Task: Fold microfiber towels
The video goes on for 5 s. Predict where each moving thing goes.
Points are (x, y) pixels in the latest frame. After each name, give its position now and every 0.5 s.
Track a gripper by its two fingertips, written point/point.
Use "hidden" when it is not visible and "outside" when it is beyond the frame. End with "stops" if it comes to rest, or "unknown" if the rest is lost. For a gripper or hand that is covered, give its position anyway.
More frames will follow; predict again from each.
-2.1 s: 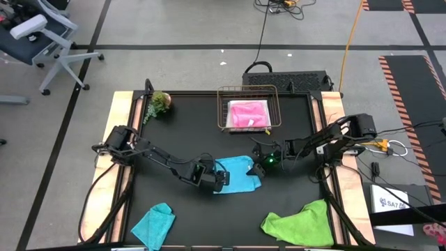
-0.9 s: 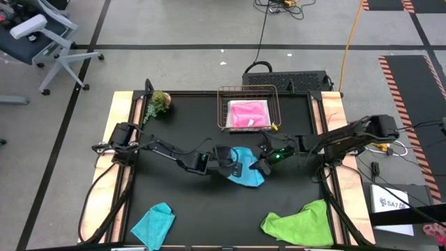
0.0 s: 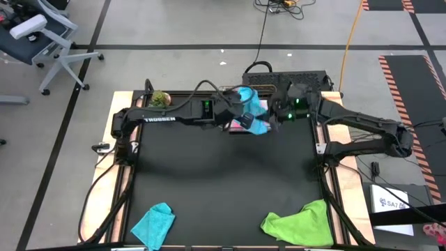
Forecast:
left gripper: (248, 117)/(248, 115) (249, 114)/(249, 112) (245, 113)/(245, 111) (241, 116)/(241, 113) (242, 115)/(241, 110) (239, 129)/(238, 120) (232, 153)/(233, 140) (222, 181)/(227, 168) (215, 190)/(221, 177) (214, 188)/(221, 175) (210, 190)/(218, 178)
right gripper: (256, 118)/(256, 116) (260, 103)/(260, 101) (257, 110)/(257, 108) (263, 113)/(263, 110) (267, 114)/(265, 108) (269, 123)/(267, 115) (270, 139)/(269, 129) (270, 140)/(269, 131) (269, 142)/(270, 137) (276, 156)/(275, 153) (276, 175)/(273, 170)

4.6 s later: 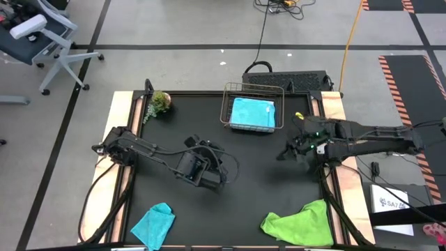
green towel: (302, 226) (302, 226) (302, 226) (302, 226) (302, 226) (302, 226) (300, 225) (299, 225) (299, 225) (299, 225) (242, 178)
left gripper: (215, 187)/(222, 174) (209, 191)/(217, 179) (204, 196)/(212, 184) (205, 199)/(212, 188) stops
right gripper: (277, 159)/(277, 157) (276, 179)/(272, 173) (274, 198)/(267, 189) (270, 216)/(262, 207) (270, 225)/(261, 217) (271, 224)/(264, 218) (269, 219)/(265, 216) (269, 216)/(267, 214) (270, 214)/(268, 213) (269, 213)/(268, 211) (272, 162)/(271, 160)

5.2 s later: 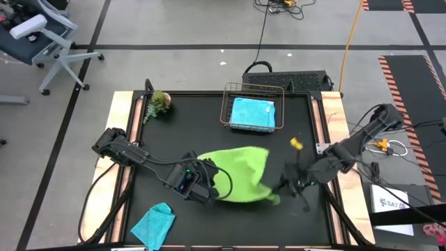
green towel: (238, 174) (247, 189) (254, 195) (254, 195) (254, 195) (254, 194) (250, 188) (247, 182) stops
left gripper: (208, 199)/(216, 188) (217, 190)/(224, 178) (221, 182)/(226, 172) (222, 180)/(226, 173) (223, 179)/(226, 173) (224, 178)/(226, 173) (221, 178)/(224, 172) (217, 178)/(222, 171) (219, 186)/(225, 168) (219, 188)/(224, 170) (219, 191)/(224, 173)
right gripper: (273, 191)/(272, 189) (270, 187)/(270, 185) (284, 202)/(282, 197) (283, 204)/(281, 194) (282, 206)/(280, 191) (281, 206)/(278, 188) (276, 199)/(274, 186) (271, 192)/(271, 183) (265, 178)/(265, 173) (261, 172)/(260, 167) (257, 166)/(255, 161)

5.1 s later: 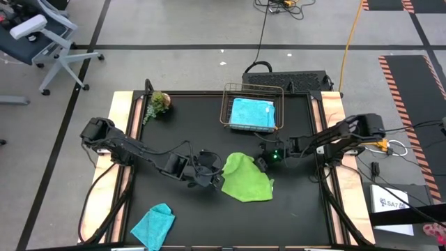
green towel: (247, 178) (246, 178) (245, 178) (246, 175) (246, 193) (239, 221) (234, 208) (243, 188) (249, 142) (244, 137) (239, 163)
left gripper: (220, 191)/(224, 173) (218, 180)/(221, 168) (217, 170)/(219, 164) (215, 159)/(216, 157) (208, 183)/(208, 181) (202, 199)/(202, 196) (203, 172)/(203, 169) (215, 149)/(215, 147) (212, 119)/(212, 117) (209, 120)/(209, 117) (206, 164)/(207, 162)
right gripper: (256, 165)/(254, 160) (260, 167)/(258, 163) (264, 169)/(263, 166) (273, 172)/(272, 167) (286, 194)/(282, 174) (281, 214)/(277, 190) (271, 186)/(271, 184) (277, 157)/(277, 155) (291, 132)/(291, 130) (286, 144)/(286, 142) (278, 183)/(278, 181)

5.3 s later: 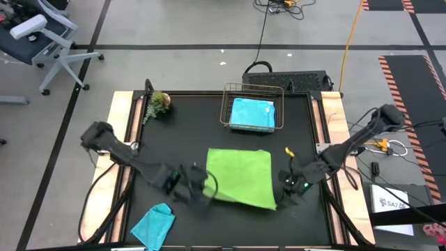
green towel: (240, 178) (240, 179) (239, 178) (239, 171) stops
left gripper: (205, 197)/(206, 195) (206, 197)/(208, 195) (210, 186)/(211, 184) (213, 160)/(213, 158) (211, 153)/(212, 150) (214, 157)/(215, 148) (207, 183)/(211, 171) (213, 174)/(217, 160) (211, 173)/(217, 162) (197, 155)/(201, 143) (181, 127)/(182, 114)
right gripper: (277, 205)/(277, 203) (276, 200)/(275, 197) (271, 184)/(271, 182) (273, 162)/(272, 159) (274, 156)/(273, 153) (268, 161)/(271, 153) (273, 178)/(273, 165) (265, 167)/(267, 160) (253, 161)/(261, 155) (256, 171)/(258, 153) (263, 183)/(255, 151)

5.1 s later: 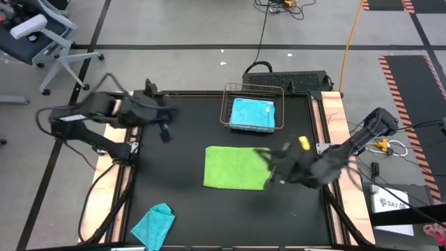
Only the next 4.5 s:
left gripper: (176, 120)/(177, 107) (197, 137)/(190, 113) (186, 133)/(178, 129) (191, 159)/(189, 151) (195, 185)/(199, 173) (199, 194)/(204, 182) (201, 193)/(205, 182) (203, 191)/(206, 182) (205, 189)/(207, 183) (208, 187)/(209, 184)
right gripper: (266, 187)/(254, 150) (286, 184)/(281, 142) (254, 153)/(239, 149) (257, 171)/(247, 162) (259, 188)/(255, 175) (262, 197)/(259, 185) (262, 194)/(259, 185) (261, 191)/(258, 181) (263, 187)/(261, 181) (264, 185)/(262, 181)

